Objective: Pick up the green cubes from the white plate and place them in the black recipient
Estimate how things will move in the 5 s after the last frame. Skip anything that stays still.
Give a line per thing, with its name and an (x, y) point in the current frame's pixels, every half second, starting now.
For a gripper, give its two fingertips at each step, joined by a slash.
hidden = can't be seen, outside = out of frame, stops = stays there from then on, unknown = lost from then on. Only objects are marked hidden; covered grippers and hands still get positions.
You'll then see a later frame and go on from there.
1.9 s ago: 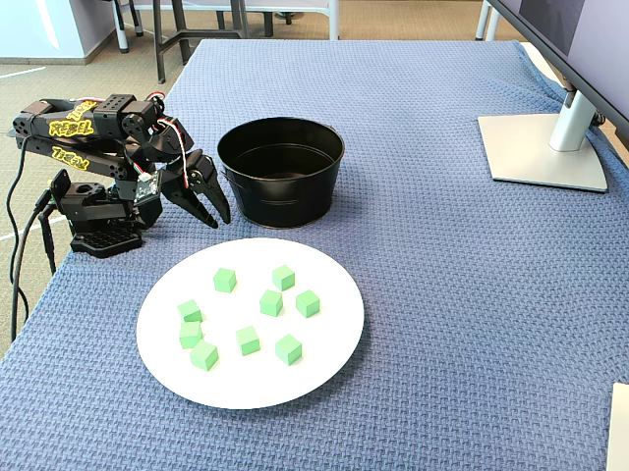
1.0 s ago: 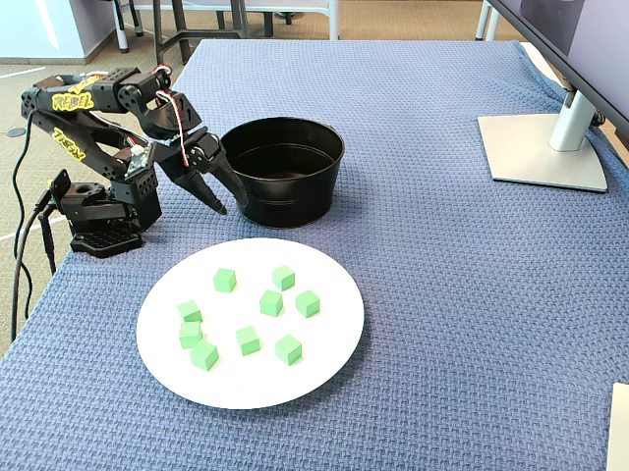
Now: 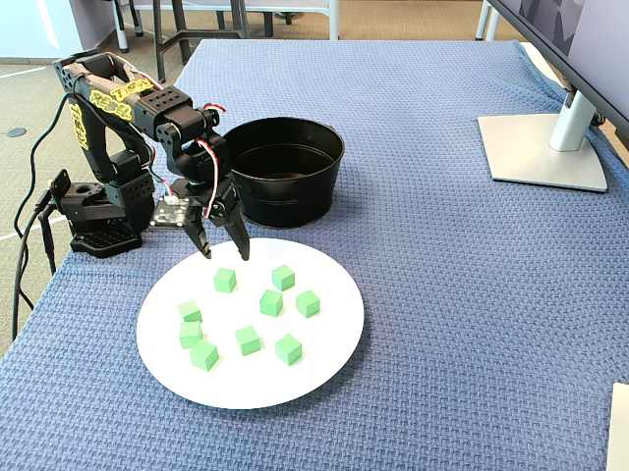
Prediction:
green cube: (225, 281) (225, 281) (225, 281) (223, 281) (219, 263) (238, 187) (263, 156) hidden hidden hidden hidden
gripper: (215, 262)/(236, 263) (203, 275)/(227, 273) (208, 289)/(232, 287) (208, 284)/(231, 283) (211, 279)/(215, 279) (233, 178)/(237, 177) (263, 152)/(266, 151) (258, 142)/(284, 130) (273, 173)/(292, 163) (258, 244)/(285, 234) (251, 274)/(276, 261)

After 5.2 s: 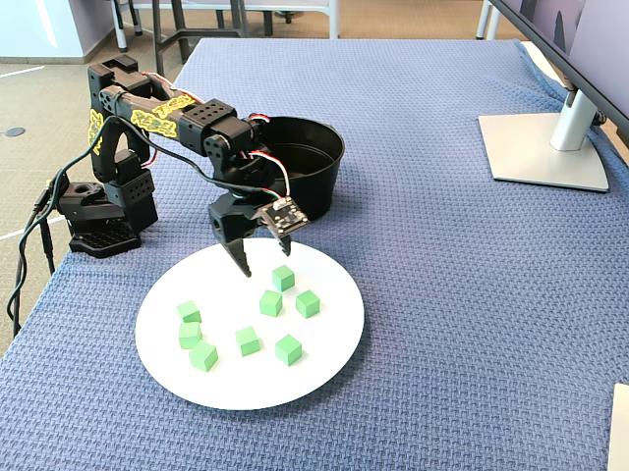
green cube: (283, 278) (283, 278) (283, 278) (283, 278) (279, 281) (268, 228) (263, 162) (262, 148) hidden hidden hidden
gripper: (253, 279)/(278, 266) (266, 275)/(288, 262) (266, 284)/(289, 272) (270, 288)/(287, 278) (275, 289)/(278, 287) (264, 242)/(268, 241) (255, 147)/(258, 145) (262, 163)/(280, 155) (277, 164)/(298, 156) (260, 261)/(280, 259) (245, 290)/(269, 299)

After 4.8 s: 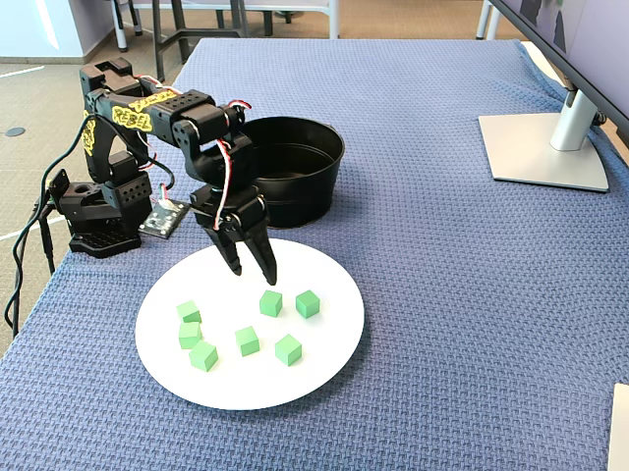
green cube: (271, 303) (271, 303) (271, 303) (270, 303) (265, 302) (261, 283) (266, 173) (279, 144) hidden hidden hidden
gripper: (243, 277)/(262, 282) (245, 304)/(273, 316) (258, 291)/(285, 295) (257, 297)/(284, 302) (256, 302)/(270, 304) (258, 299)/(261, 299) (261, 183)/(265, 182) (276, 142)/(279, 141) (275, 150)/(299, 139) (292, 186)/(317, 172) (298, 266)/(321, 248)

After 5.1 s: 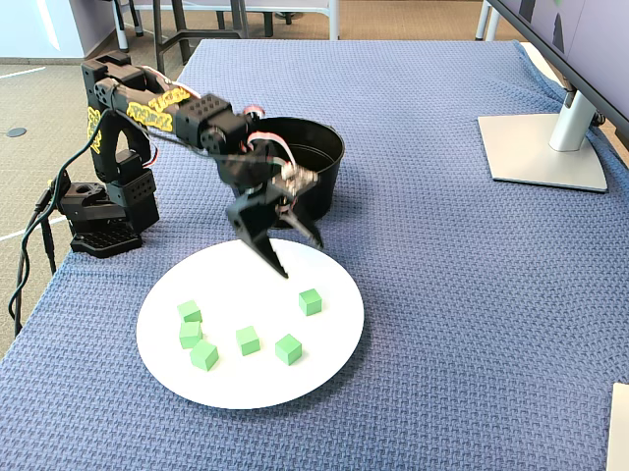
green cube: (310, 302) (310, 302) (310, 302) (310, 302) (307, 292) (296, 238) (284, 185) (275, 142) hidden hidden hidden
gripper: (293, 278)/(316, 260) (296, 306)/(320, 289) (296, 307)/(321, 293) (294, 317)/(318, 305) (297, 321)/(311, 314) (298, 292)/(302, 291) (280, 177)/(283, 175) (280, 154)/(283, 151) (288, 149)/(306, 132) (285, 253)/(311, 238) (261, 335)/(286, 319)

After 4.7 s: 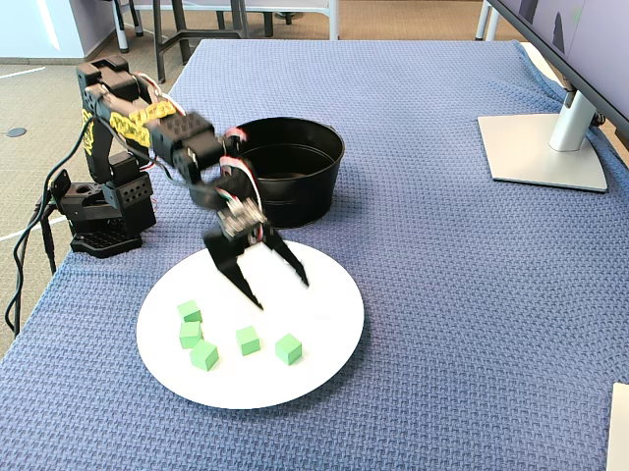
green cube: (288, 349) (288, 349) (288, 349) (287, 351) (283, 357) (273, 326) (261, 230) (265, 149) (273, 170) hidden hidden
gripper: (270, 310)/(298, 296) (261, 341)/(286, 323) (260, 359)/(287, 341) (266, 372)/(291, 355) (276, 372)/(280, 370) (272, 352)/(275, 350) (257, 240)/(260, 238) (263, 152)/(265, 150) (276, 142)/(278, 139) (273, 129)/(291, 110) (257, 215)/(259, 214)

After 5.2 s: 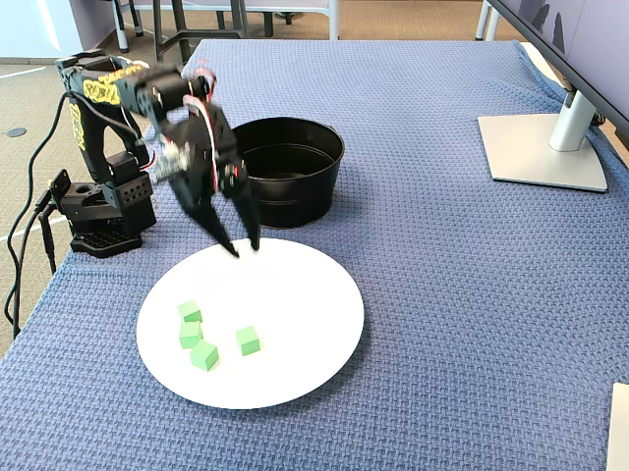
green cube: (248, 340) (248, 340) (248, 340) (248, 340) (247, 339) (249, 307) (267, 191) (273, 172) (276, 164) (276, 173) (276, 182)
gripper: (243, 255)/(243, 255) (236, 329)/(253, 320) (240, 347)/(262, 334) (241, 345)/(260, 336) (240, 356)/(257, 348) (242, 335)/(246, 333) (263, 185)/(267, 183) (265, 144)/(268, 142) (265, 152)/(289, 134) (262, 140)/(279, 126) (227, 285)/(251, 272)

